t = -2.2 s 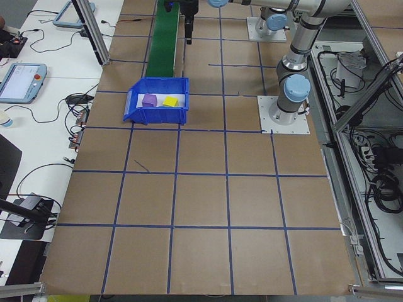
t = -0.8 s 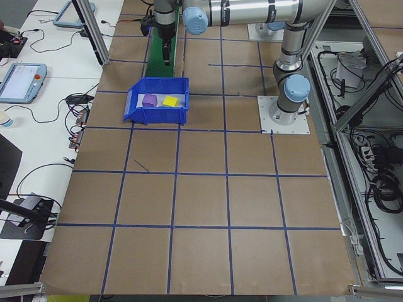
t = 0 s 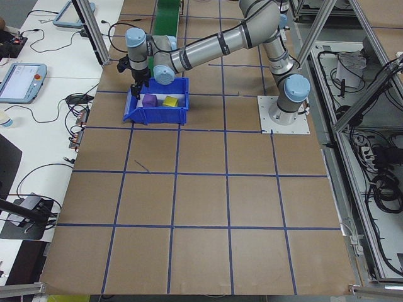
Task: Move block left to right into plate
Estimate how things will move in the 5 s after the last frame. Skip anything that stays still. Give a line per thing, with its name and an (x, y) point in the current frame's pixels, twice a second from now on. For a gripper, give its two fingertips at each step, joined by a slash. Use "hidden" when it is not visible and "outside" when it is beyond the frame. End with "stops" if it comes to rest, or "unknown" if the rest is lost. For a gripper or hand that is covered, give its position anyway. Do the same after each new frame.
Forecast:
purple block: (149, 101) (150, 101) (150, 100) (151, 92) (153, 79) (155, 65) (156, 59) (157, 55) (157, 51) (158, 46) hidden
yellow block: (170, 103) (170, 103) (170, 103) (170, 103) (170, 103) (170, 103) (170, 103) (170, 103) (170, 103) (171, 103) (167, 95)
right gripper: (137, 99)/(138, 94) (140, 104)/(142, 98) (141, 104)/(145, 98) (144, 93)/(148, 88) (148, 75)/(151, 71) (152, 58)/(154, 54) (157, 57)/(158, 53) (160, 70)/(162, 64) (162, 86)/(166, 80) (165, 102)/(170, 96) (165, 99)/(168, 93)

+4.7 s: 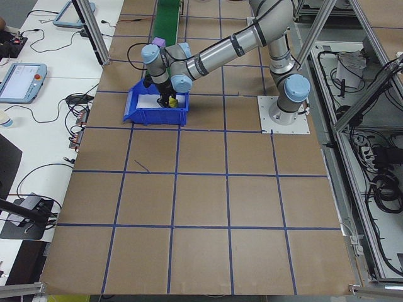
purple block: (158, 45) hidden hidden hidden hidden hidden (161, 25) (162, 23) (162, 20) (162, 17) (163, 14)
yellow block: (171, 103) (165, 91) (163, 80) (161, 69) (160, 62) (160, 60) (160, 58) (160, 54) (161, 51) (162, 47) (162, 44)
right gripper: (166, 108)/(171, 102) (164, 93)/(167, 88) (162, 83)/(165, 77) (161, 72)/(163, 66) (165, 61)/(167, 55) (176, 47)/(177, 43) (186, 38)/(186, 34) (191, 40)/(191, 37) (191, 41)/(191, 38) (188, 41)/(188, 38) (187, 41)/(187, 38)

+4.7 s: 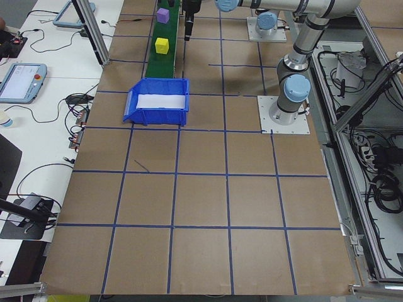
yellow block: (162, 46) (162, 42) (163, 39) (163, 35) (164, 32) (164, 29) (165, 26) (165, 23) (166, 19) (166, 17) (167, 14)

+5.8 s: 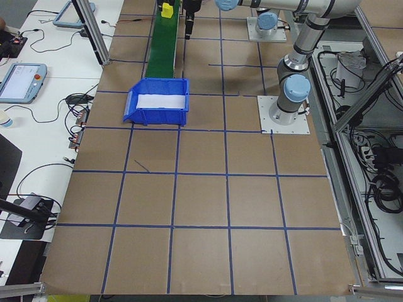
yellow block: (167, 10) (170, 4) (171, 1) hidden hidden hidden hidden hidden hidden hidden hidden

